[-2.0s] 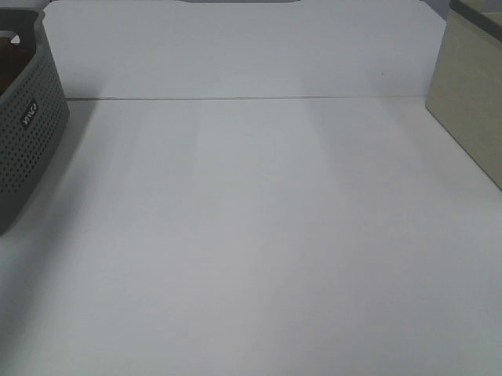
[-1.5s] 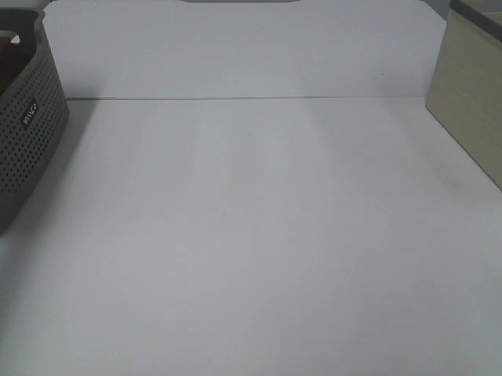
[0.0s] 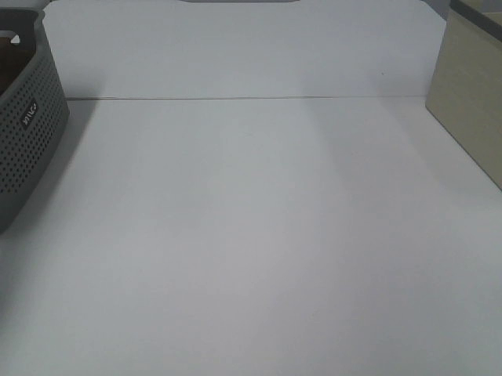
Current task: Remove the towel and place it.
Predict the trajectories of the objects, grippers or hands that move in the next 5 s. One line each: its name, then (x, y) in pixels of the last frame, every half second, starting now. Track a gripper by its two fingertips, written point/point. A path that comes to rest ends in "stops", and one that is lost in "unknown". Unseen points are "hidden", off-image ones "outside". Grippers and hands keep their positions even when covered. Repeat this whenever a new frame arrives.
brown towel: (11, 64) (11, 64) (11, 62) (12, 55) (28, 46) (73, 61) (111, 60) (123, 58) (127, 60) (134, 65) (141, 64)
right gripper: outside outside outside outside outside (394, 112)/(430, 69) (306, 72)/(325, 40) (221, 96)/(232, 67) (204, 116)/(224, 82) (213, 110)/(225, 93) (229, 106)/(233, 100)

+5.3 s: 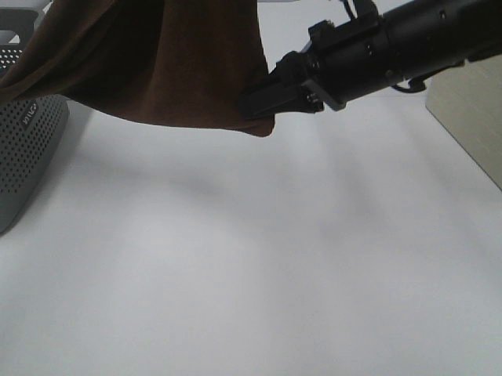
brown towel: (146, 63) (207, 72) (268, 82) (293, 79) (258, 64) (234, 57) (218, 55) (213, 56) (227, 60) (225, 62) (222, 64)

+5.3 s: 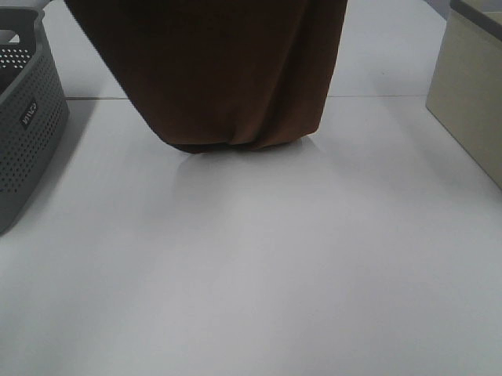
brown towel: (220, 66) (224, 85) (227, 103) (247, 202) (243, 264) (244, 265) stops
left gripper: outside outside (11, 78)/(19, 64) (26, 239)/(37, 223) (42, 367)/(52, 351) outside outside outside outside outside outside
right gripper: outside outside (442, 11)/(453, 23) (433, 162)/(447, 178) (450, 315)/(463, 329) outside outside outside outside outside outside

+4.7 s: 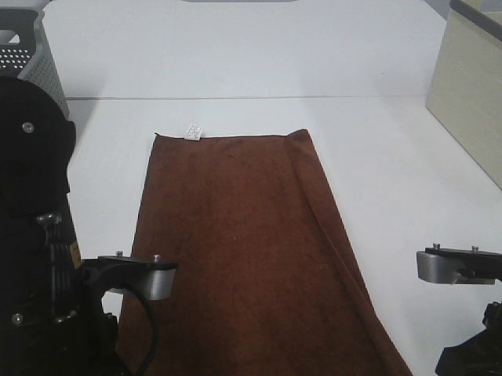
left gripper: outside outside (72, 204)/(137, 218) (82, 143)/(136, 144) (120, 142)/(166, 139) (138, 150)/(179, 145) stops
right gripper: outside outside (404, 168)/(460, 167) (370, 128)/(420, 131) (346, 133)/(389, 136) (323, 144)/(363, 149) (293, 138)/(332, 140) (279, 138)/(319, 135) (282, 141)/(315, 136) (288, 144)/(307, 141) (295, 147)/(302, 145)

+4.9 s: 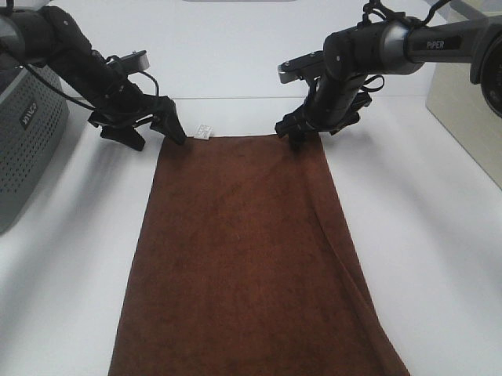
brown towel: (248, 267) (248, 267) (248, 267) (249, 266) (262, 265) stops
left gripper: (141, 150)/(182, 144) (141, 150)/(182, 144) (141, 150)/(182, 144) (141, 150)/(182, 144) (141, 152)/(182, 145) (146, 154)/(187, 147) (155, 154)/(198, 150) (158, 154)/(202, 151) (158, 154)/(202, 151) (169, 154)/(202, 151) (185, 154)/(200, 152)
right gripper: (294, 147)/(301, 145) (299, 147)/(305, 145) (303, 147)/(309, 144) (315, 136)/(323, 133) (351, 132)/(384, 123) (341, 136)/(380, 131) (342, 137)/(380, 137) (348, 129)/(385, 136) (343, 133)/(382, 142) (343, 138)/(373, 145) (347, 142)/(360, 146)

